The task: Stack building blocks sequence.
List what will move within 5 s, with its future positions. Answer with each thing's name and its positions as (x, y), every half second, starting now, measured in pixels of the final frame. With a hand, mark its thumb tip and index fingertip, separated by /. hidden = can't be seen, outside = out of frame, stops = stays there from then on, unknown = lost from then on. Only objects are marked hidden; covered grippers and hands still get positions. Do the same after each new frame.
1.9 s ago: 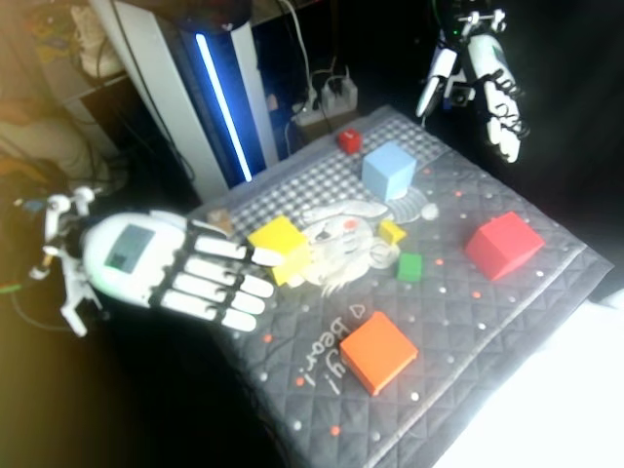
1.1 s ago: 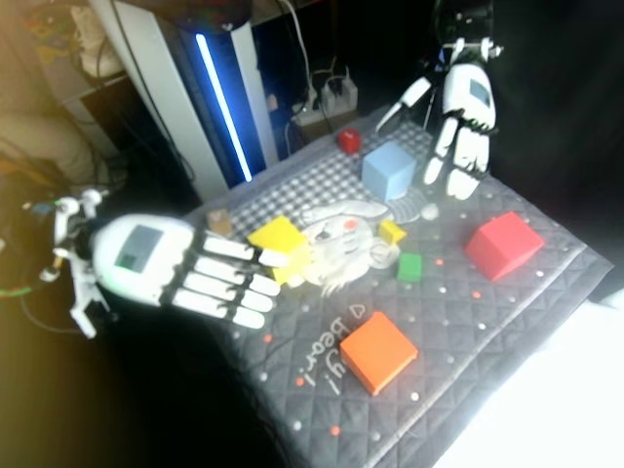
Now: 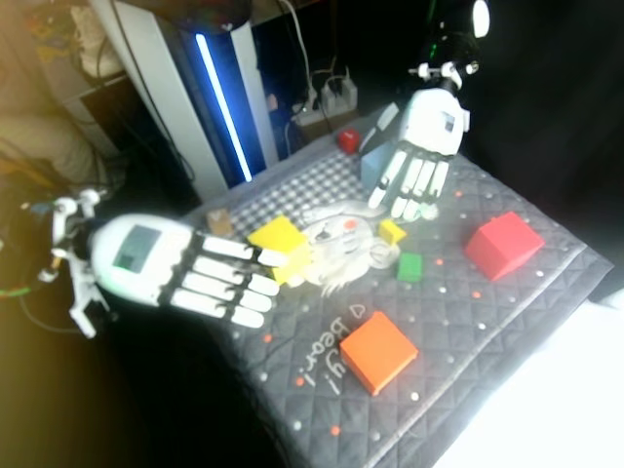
light blue cube: (387, 170) (407, 160) (469, 175) (511, 191) (523, 209) (520, 212) (521, 215) (519, 217) (519, 217) (521, 213) (523, 212)
right robot hand: (360, 152)/(372, 206) (383, 142)/(397, 187) (436, 166)/(469, 207) (471, 187)/(518, 225) (483, 205)/(529, 243) (480, 207)/(526, 248) (482, 210)/(532, 258) (477, 212)/(541, 264) (477, 213)/(540, 264) (481, 210)/(531, 252) (483, 211)/(528, 250)

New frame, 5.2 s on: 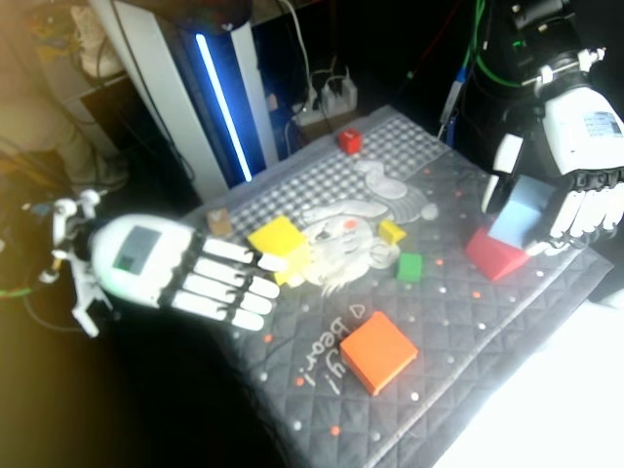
large yellow cube: (280, 250) (280, 250) (280, 250) (280, 250) (280, 250) (280, 250) (289, 248) (330, 270) (377, 311) (381, 324) (384, 333)
left robot hand: (222, 245)/(285, 265) (222, 241)/(284, 260) (222, 238)/(284, 255) (244, 207)/(302, 199) (265, 213)/(334, 201) (268, 230)/(340, 231) (273, 230)/(331, 242) (310, 248)/(374, 260) (355, 284)/(436, 306) (361, 297)/(433, 336) (364, 301)/(446, 339)
right robot hand: (484, 212)/(528, 252) (469, 197)/(545, 243) (454, 183)/(561, 234) (418, 119)/(522, 140) (403, 112)/(487, 122) (400, 104)/(496, 124) (400, 106)/(494, 127) (400, 110)/(490, 131) (399, 114)/(486, 136) stops

